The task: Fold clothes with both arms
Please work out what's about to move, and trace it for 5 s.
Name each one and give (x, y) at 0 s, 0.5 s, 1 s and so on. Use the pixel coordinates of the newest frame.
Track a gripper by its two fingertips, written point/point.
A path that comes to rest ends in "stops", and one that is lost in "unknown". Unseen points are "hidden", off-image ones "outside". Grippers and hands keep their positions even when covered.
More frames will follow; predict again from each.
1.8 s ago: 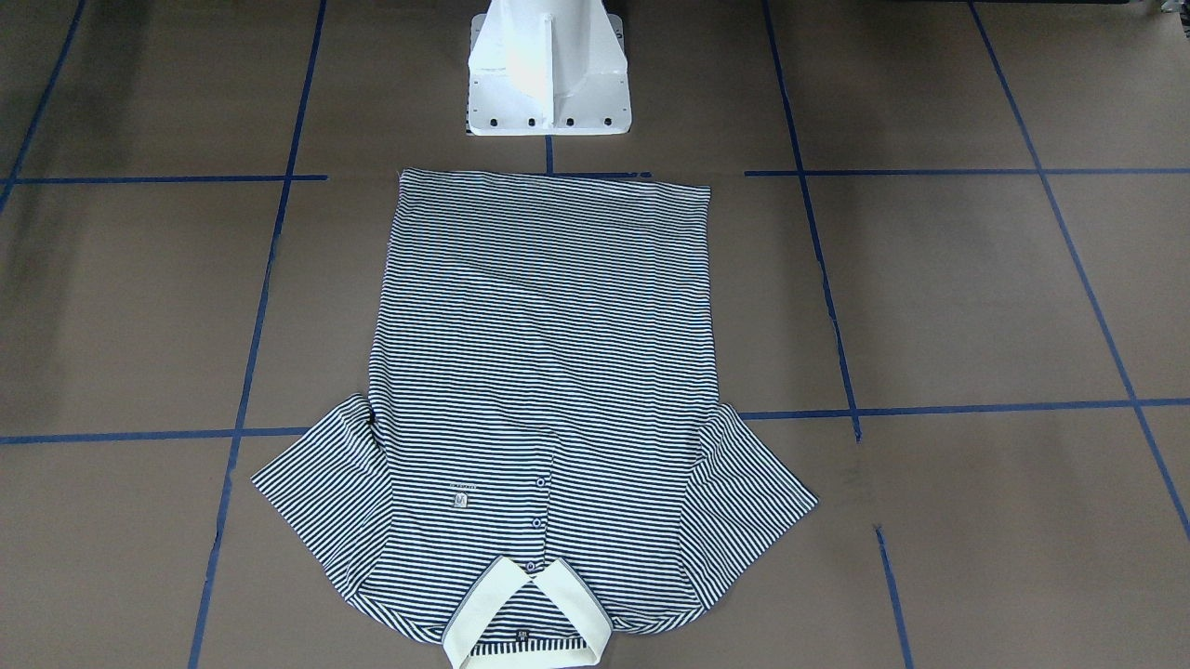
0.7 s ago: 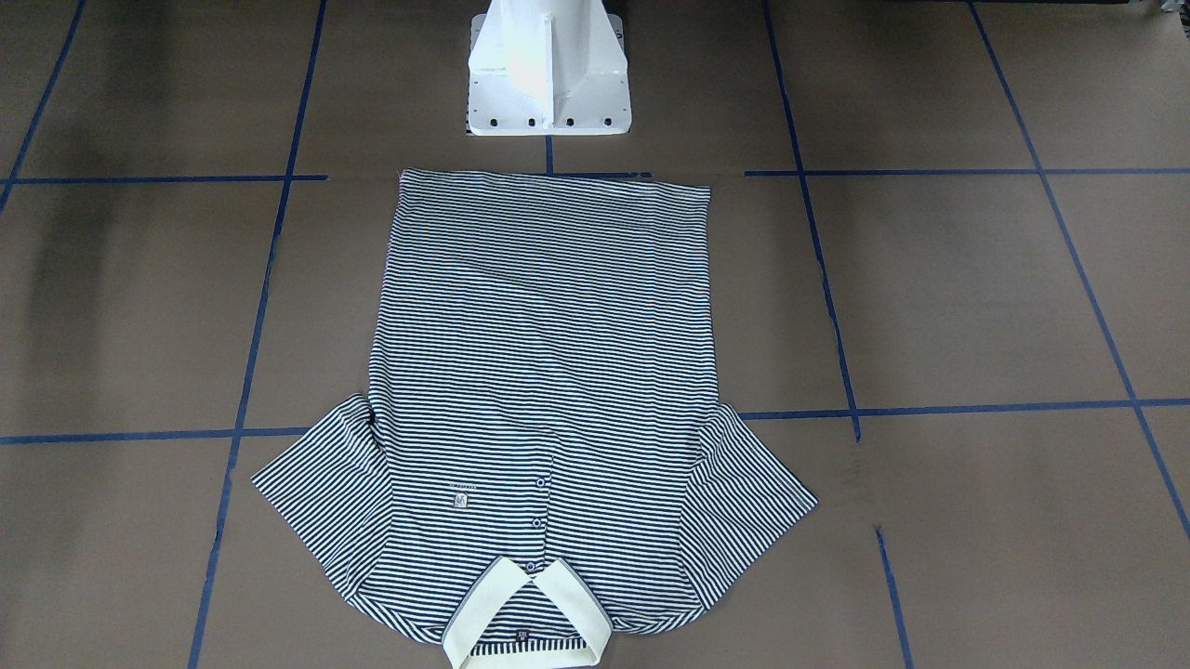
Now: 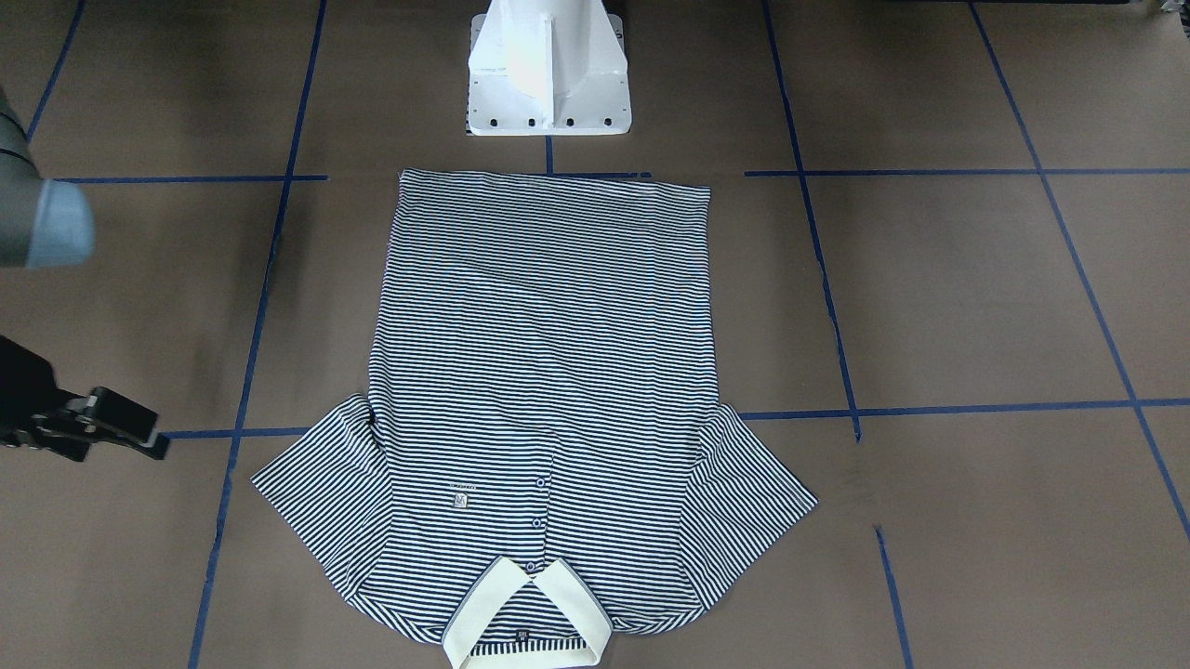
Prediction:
robot's left gripper: outside outside outside outside outside outside outside outside outside outside outside/(1186, 242)
robot's right gripper: (195, 468)/(124, 466) (279, 516)/(228, 494) (279, 498)/(237, 478) (271, 488)/(236, 470) (277, 483)/(246, 467) (268, 476)/(265, 474) (295, 473)/(295, 473) (380, 461)/(380, 460) (446, 482)/(446, 481) (455, 508)/(453, 508) (484, 488)/(435, 469)

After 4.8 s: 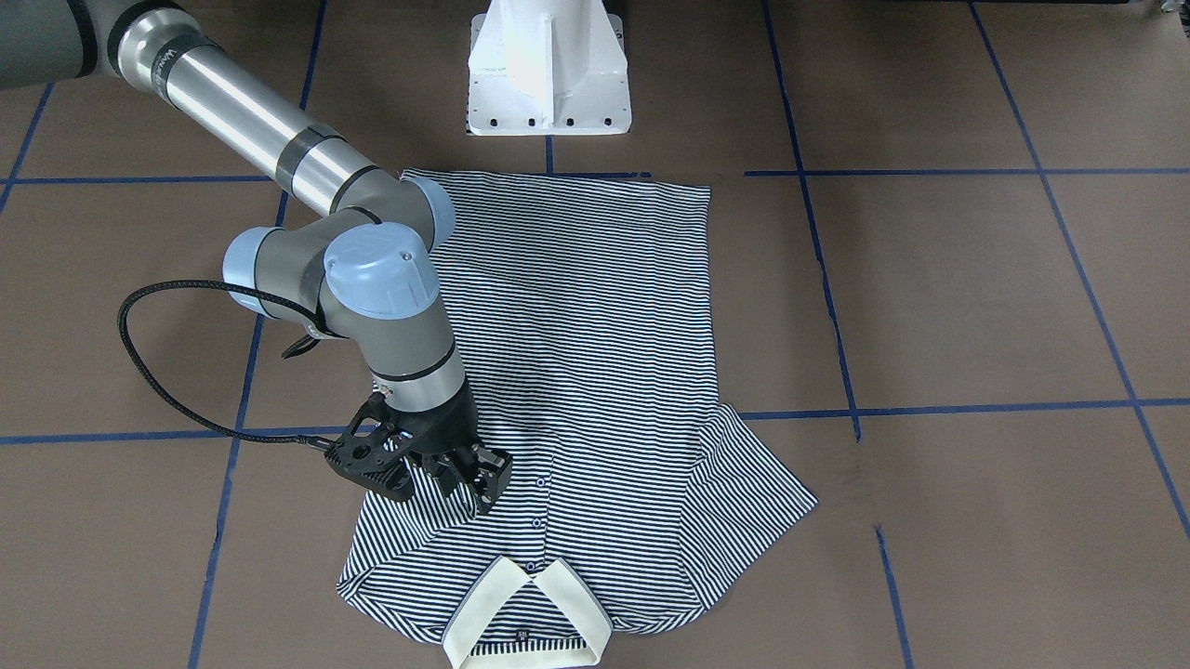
robot's left gripper: outside outside/(1140, 264) (1028, 371)/(959, 353) (891, 456)/(821, 449) (872, 509)/(818, 505) (842, 508)/(798, 505) (835, 512)/(799, 510) (825, 510)/(796, 508) (817, 508)/(799, 507) (781, 501)/(781, 501) (693, 498)/(692, 498)
robot's right gripper: (484, 508)/(452, 494) (426, 446)/(367, 426) (329, 429)/(269, 414) (293, 401)/(237, 394) stops

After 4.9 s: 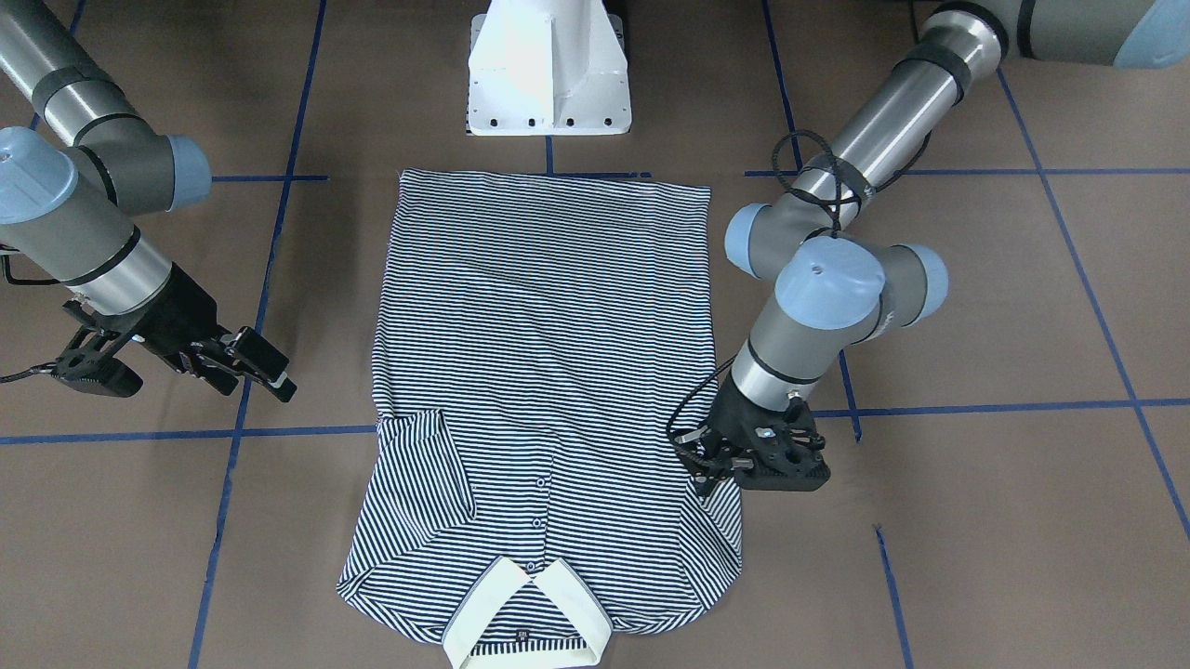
robot's left gripper: (703, 496)/(702, 496) (644, 510)/(643, 510) (634, 495)/(622, 494) (641, 428)/(589, 422) (654, 392)/(605, 384) (662, 391)/(613, 383) (663, 392)/(615, 384) (667, 393)/(619, 386) (673, 394)/(625, 387) (677, 355)/(630, 347) (694, 247)/(654, 246)
robot's right gripper: (289, 397)/(235, 391) (287, 398)/(233, 392) (291, 400)/(237, 394) (366, 356)/(316, 351) (442, 248)/(392, 243) (440, 204)/(400, 188) (430, 189)/(398, 172) (425, 186)/(399, 171) (410, 182)/(409, 181) (411, 175)/(411, 175) (407, 168)/(407, 168)

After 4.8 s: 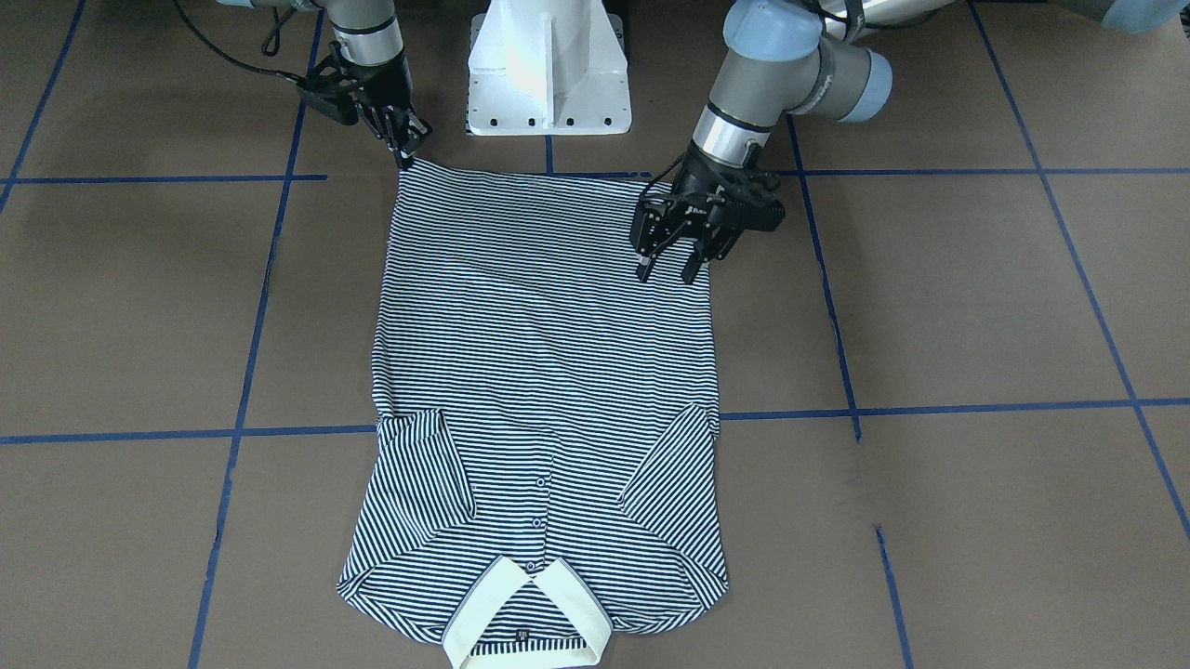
striped polo shirt: (543, 411) (543, 411) (543, 411) (543, 411) (543, 411) (543, 411) (542, 410) (540, 386) (538, 357) (541, 381) (544, 405)
robot's left gripper: (684, 288)/(639, 284) (716, 208)/(679, 211) (725, 195)/(691, 200) (725, 193)/(695, 198) (722, 192)/(693, 197) (716, 192)/(692, 196) (700, 194)/(700, 194) (688, 160)/(687, 160) (668, 85)/(668, 85) (666, 121)/(666, 121) (691, 270)/(691, 270)
robot's right gripper: (408, 169)/(408, 169) (407, 167)/(407, 167) (407, 167)/(407, 167) (407, 167)/(407, 167) (405, 167)/(405, 167) (405, 167)/(405, 167) (406, 167)/(406, 167) (393, 149)/(393, 149) (372, 120)/(372, 120) (386, 164)/(386, 164) (377, 310)/(377, 310)

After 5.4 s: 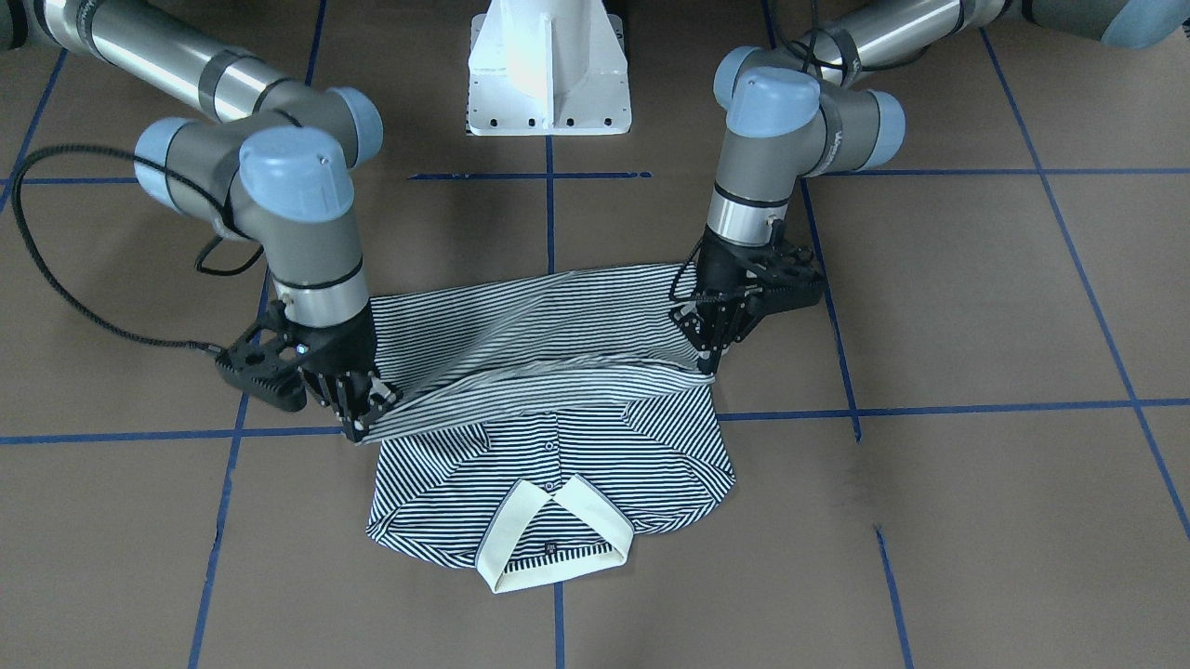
striped polo shirt: (547, 422) (546, 429) (545, 433) (545, 433) (545, 433) (545, 433) (545, 433) (545, 433) (545, 433) (545, 433) (518, 393)
robot's left gripper: (706, 375)/(705, 376) (735, 441)/(734, 441) (746, 459)/(746, 459) (754, 465)/(754, 466) (764, 467)/(754, 470) (765, 465)/(742, 470) (759, 463)/(734, 469) (762, 462)/(738, 468) (761, 458)/(737, 463) (765, 454)/(741, 460) (772, 451)/(749, 457)
robot's right gripper: (359, 436)/(359, 436) (347, 526)/(347, 526) (357, 527)/(357, 527) (375, 513)/(375, 513) (379, 520)/(370, 515) (369, 508)/(344, 496) (370, 387)/(336, 372) (384, 341)/(353, 326) (390, 332)/(360, 318) (382, 327)/(376, 324) (373, 311)/(373, 311)

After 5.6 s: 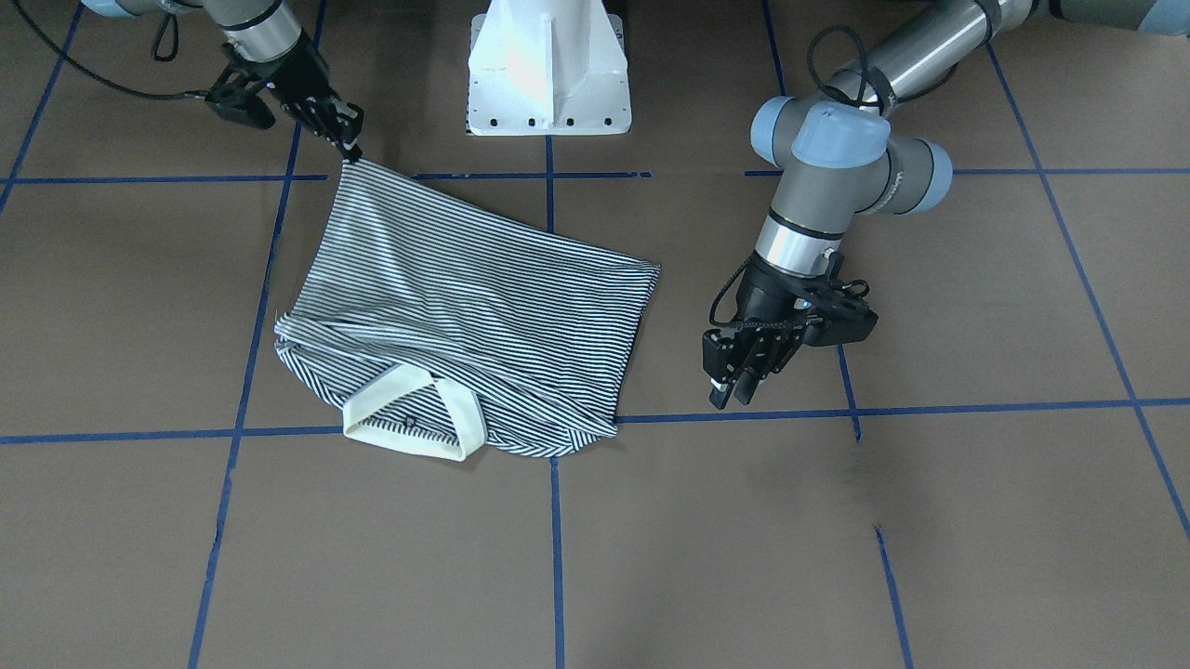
striped polo shirt: (467, 316) (458, 294) (449, 273) (443, 256) (443, 256) (443, 256) (443, 256) (460, 262) (479, 269) (533, 326) (588, 383)
robot's left gripper: (738, 405)/(716, 408) (685, 312)/(660, 314) (650, 253)/(625, 256) (655, 235)/(628, 241) (647, 231)/(620, 237) (641, 237)/(616, 243) (640, 241)/(619, 245) (635, 246)/(634, 247) (667, 277)/(666, 277) (713, 428)/(712, 428) (774, 561)/(771, 562)
robot's right gripper: (358, 158)/(357, 158) (375, 85)/(373, 85) (366, 122)/(334, 112) (326, 181)/(285, 163) (325, 206)/(284, 188) (306, 222)/(263, 204) (299, 223)/(257, 205) (296, 223)/(255, 204) (291, 226)/(250, 207) (285, 229)/(244, 210) (309, 230)/(268, 215)

